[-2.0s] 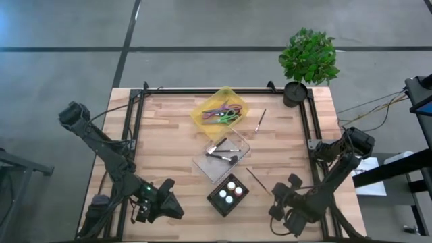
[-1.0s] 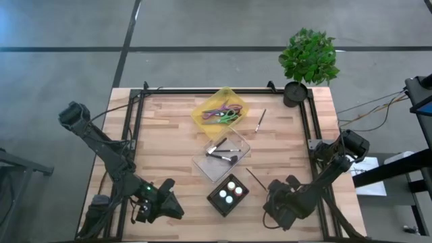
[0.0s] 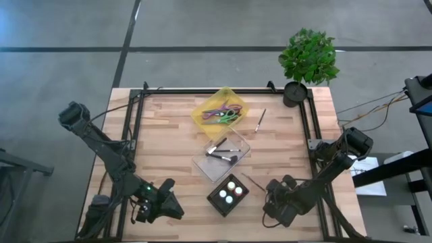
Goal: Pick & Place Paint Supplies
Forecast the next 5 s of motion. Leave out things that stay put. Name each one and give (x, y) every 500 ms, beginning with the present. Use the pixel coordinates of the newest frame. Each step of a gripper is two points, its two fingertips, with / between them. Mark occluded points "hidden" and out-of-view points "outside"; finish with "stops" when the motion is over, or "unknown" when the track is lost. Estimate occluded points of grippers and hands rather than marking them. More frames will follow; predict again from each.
long thin paintbrush: (258, 185) (260, 186) (263, 172) (247, 154) (225, 145) (222, 141) (224, 144) (224, 144) (225, 146) (219, 151) (219, 151)
robot's right gripper: (270, 195)/(270, 195) (273, 194)/(273, 194) (274, 181)/(274, 181) (261, 165)/(261, 165) (235, 151)/(235, 151) (235, 146)/(235, 145) (236, 148)/(236, 147) (236, 148)/(236, 148) (238, 150)/(238, 150) (237, 152)/(238, 145) (240, 141)/(242, 134)

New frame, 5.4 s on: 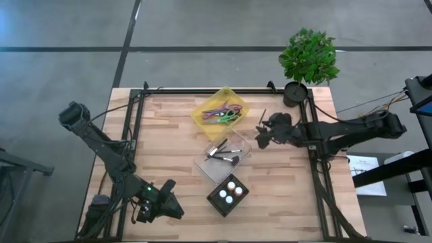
small paintbrush with silver ferrule: (261, 121) (261, 121) (261, 121) (261, 121) (260, 121) (259, 120) (259, 120) (258, 120) (255, 120) (258, 120) (245, 131)
robot's right gripper: (255, 128)/(261, 123) (259, 116)/(265, 115) (256, 123)/(263, 123) (258, 129)/(264, 129) (255, 130)/(262, 130) (256, 132)/(263, 131) (256, 133)/(263, 131) (257, 133)/(261, 132) (258, 133)/(258, 133) (267, 132)/(267, 132) (256, 141)/(256, 141)

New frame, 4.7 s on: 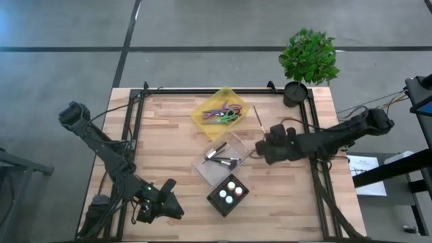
small paintbrush with silver ferrule: (259, 119) (237, 138) (223, 147) (223, 147) (223, 147) (223, 147) (225, 148) (224, 147) (224, 150) (225, 154) (226, 156)
robot's right gripper: (265, 134)/(265, 134) (246, 147)/(246, 147) (239, 153)/(239, 152) (238, 152)/(238, 152) (238, 154)/(238, 154) (239, 152)/(239, 152) (240, 154)/(240, 154) (239, 152)/(240, 152) (239, 154)/(239, 153) (239, 154)/(239, 154) (239, 160)/(239, 155)

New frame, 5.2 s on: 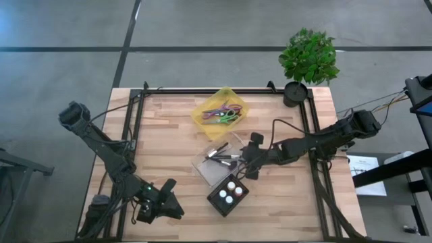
robot's left gripper: (183, 215)/(181, 219) (184, 215)/(181, 219) (184, 215)/(181, 219) (184, 214)/(181, 218) (197, 165)/(196, 171) (180, 150)/(179, 156) (173, 149)/(173, 155) (172, 140)/(173, 145) stops
robot's right gripper: (238, 160)/(240, 151) (240, 156)/(242, 146) (241, 152)/(243, 142) (241, 154)/(243, 143) (252, 175)/(251, 163) (258, 182)/(255, 169) (260, 183)/(258, 170) (260, 180)/(258, 167) (261, 182)/(255, 170) (276, 173)/(270, 163) (281, 169)/(276, 158)

